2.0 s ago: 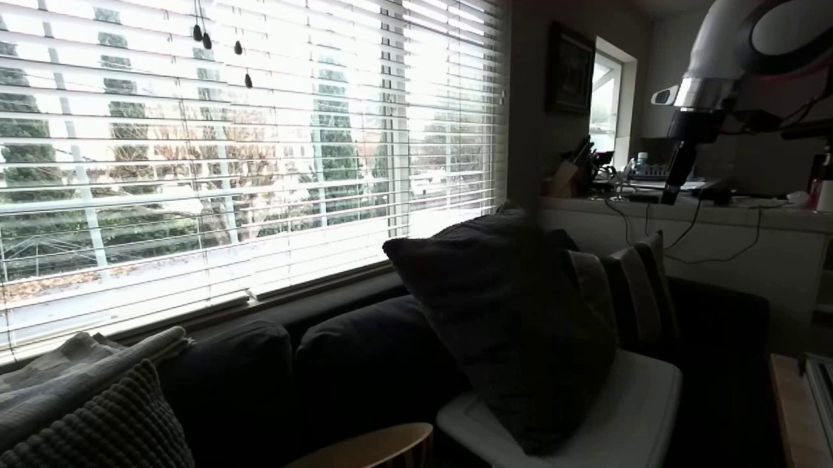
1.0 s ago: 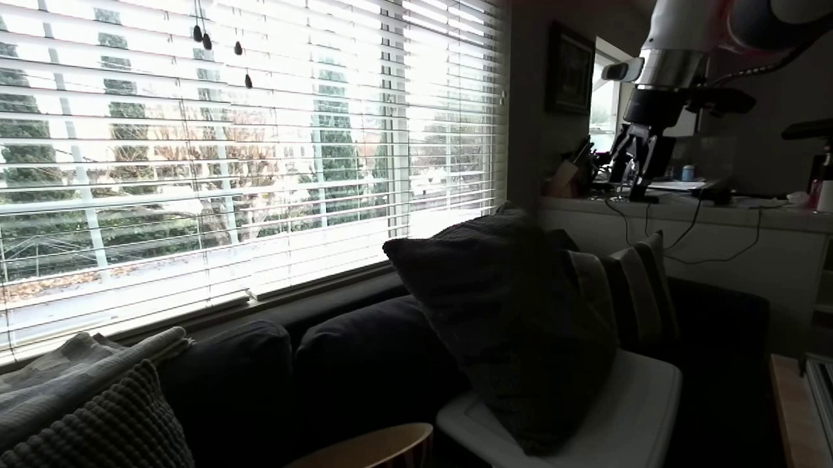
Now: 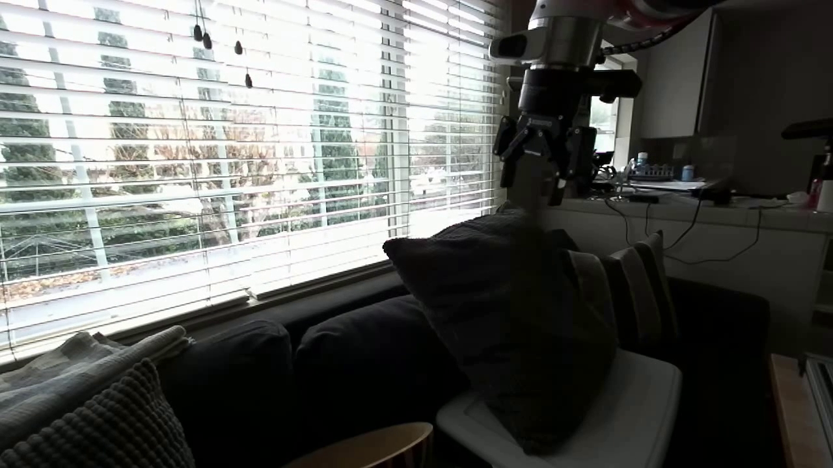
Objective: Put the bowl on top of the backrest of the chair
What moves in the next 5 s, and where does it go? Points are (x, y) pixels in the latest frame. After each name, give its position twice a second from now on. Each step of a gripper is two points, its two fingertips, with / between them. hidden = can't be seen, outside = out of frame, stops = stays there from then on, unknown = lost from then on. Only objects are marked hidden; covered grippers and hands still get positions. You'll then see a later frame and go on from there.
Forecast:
gripper: (507, 187)/(551, 204) (491, 186)/(536, 202) (490, 186)/(536, 202) (461, 219)/(511, 235) (431, 283)/(479, 300) (403, 324)/(441, 341) (385, 374)/(422, 393) (385, 421)/(421, 445) (383, 421)/(419, 445) (380, 424)/(416, 448) (376, 452)/outside

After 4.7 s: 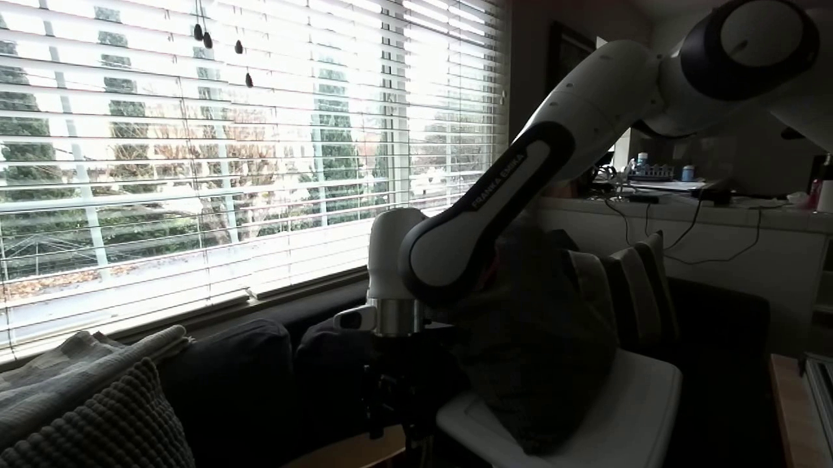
zebra-striped wooden bowl: (362, 460) (362, 460) (360, 460) (358, 459) (357, 459) (349, 455) (346, 429) (347, 392) (349, 356) (348, 307) (348, 292)
gripper: (379, 435)/(413, 459) outside outside outside outside outside (378, 463)/outside (384, 423)/(390, 438) (402, 382)/(409, 396) (401, 316)/(410, 328) (400, 305)/(409, 316)

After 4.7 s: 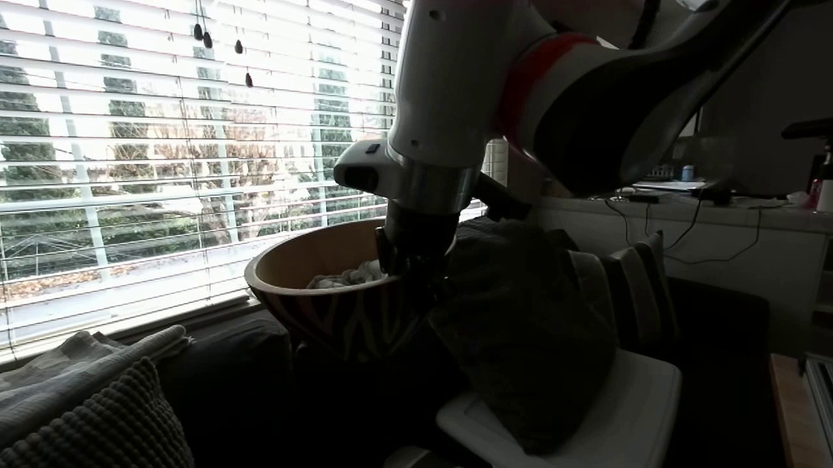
zebra-striped wooden bowl: (348, 290) (348, 292) (338, 288) (326, 274) (320, 254) (325, 256) (324, 265) (326, 277) (324, 286) (319, 281) (319, 273)
gripper: (397, 303)/(406, 314) (400, 306)/(409, 317) (396, 327)/(404, 338) (352, 280)/(357, 289) (335, 262)/(338, 271) (334, 264)/(335, 272) (333, 268)/(335, 276) (337, 288)/(338, 296) (343, 308)/(346, 315) (340, 291)/(343, 298) (342, 283)/(345, 290)

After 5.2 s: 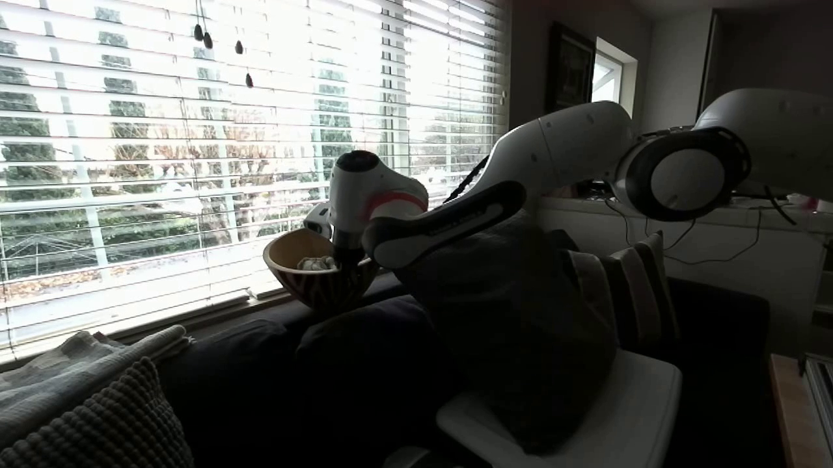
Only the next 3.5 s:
gripper: (344, 281)/(347, 288) (350, 283)/(352, 290) (352, 276)/(355, 285) (340, 242)/(347, 267) (349, 245)/(353, 270) (358, 239)/(351, 259) (358, 226)/(335, 237) (355, 234)/(330, 243)

